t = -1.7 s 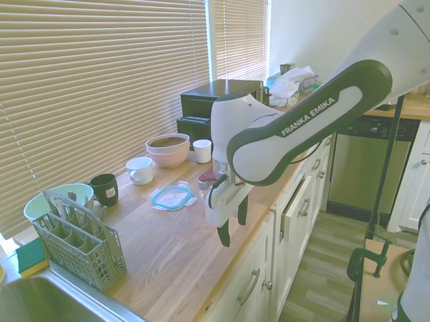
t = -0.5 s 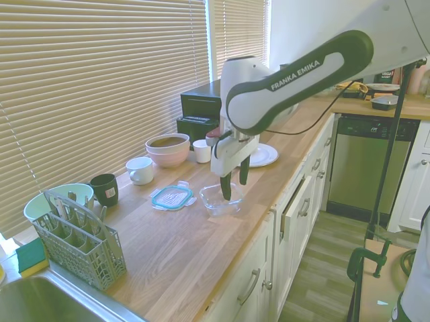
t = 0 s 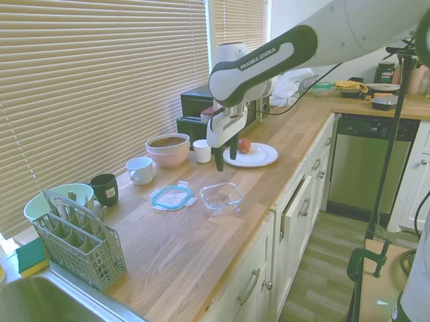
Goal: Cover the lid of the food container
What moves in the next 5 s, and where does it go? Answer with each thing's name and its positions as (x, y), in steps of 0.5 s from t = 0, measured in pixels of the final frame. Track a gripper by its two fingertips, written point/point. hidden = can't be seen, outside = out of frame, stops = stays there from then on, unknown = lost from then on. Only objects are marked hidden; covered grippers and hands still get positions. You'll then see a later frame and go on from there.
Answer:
clear lid with teal rim: (172, 197) (172, 197) (172, 197) (172, 197) (172, 197) (172, 197) (171, 197) (169, 199) (165, 202) (161, 205) (160, 205)
gripper: (232, 159)/(221, 169) (216, 153)/(206, 161) (201, 165)/(190, 173) (197, 174)/(186, 181) (193, 181)/(182, 187) (192, 185)/(180, 191) (185, 186)/(173, 191) (182, 187)/(170, 192) (178, 189)/(167, 194) (174, 192)/(169, 194) (171, 194)/(171, 194)

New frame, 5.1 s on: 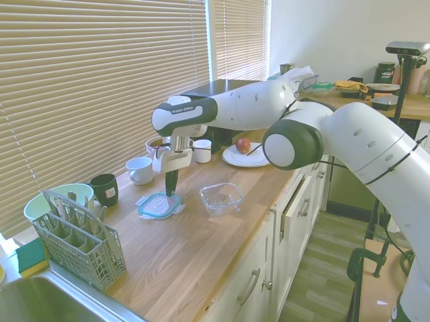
clear lid with teal rim: (160, 205) (156, 202) (158, 198) (161, 194) (163, 188) (168, 176) (191, 169) (214, 167) (237, 165) (249, 166) (252, 168)
gripper: (171, 194)/(170, 194) (166, 185)/(166, 185) (169, 176)/(169, 176) (168, 172)/(168, 172) (164, 167)/(164, 167) (170, 153)/(170, 153) (194, 146)/(194, 146) (217, 144)/(217, 144) (239, 144)/(239, 144) (253, 147)/(253, 147) (254, 146)/(254, 146)

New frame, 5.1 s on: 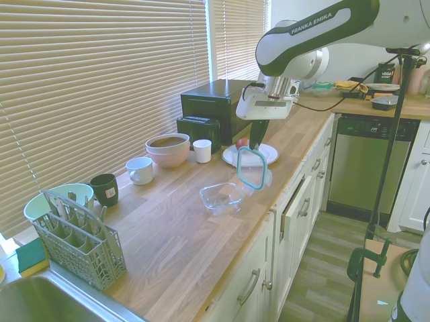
clear lid with teal rim: (252, 168) (250, 170) (248, 173) (246, 173) (238, 169) (227, 173) (221, 181) (214, 187) (208, 194) (207, 199) (205, 198)
clear glass food container: (222, 199) (222, 199) (222, 199) (222, 199) (222, 199) (220, 199) (215, 202) (210, 204) (207, 206) stops
gripper: (254, 148)/(254, 148) (251, 149)/(251, 149) (250, 152)/(250, 152) (248, 153)/(248, 153) (235, 149)/(235, 149) (217, 157)/(217, 157) (210, 167)/(210, 167) (196, 171)/(196, 171) (185, 191)/(185, 191) (185, 201)/(185, 201) (183, 202)/(183, 202)

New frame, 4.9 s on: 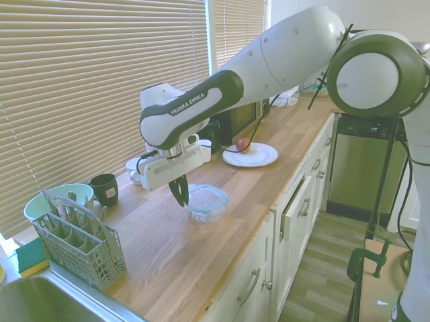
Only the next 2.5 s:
gripper: (184, 202)/(184, 202) (184, 201)/(184, 201) (188, 201)/(187, 202) (195, 195)/(186, 202) (202, 186)/(186, 198) (233, 179)/(217, 192)

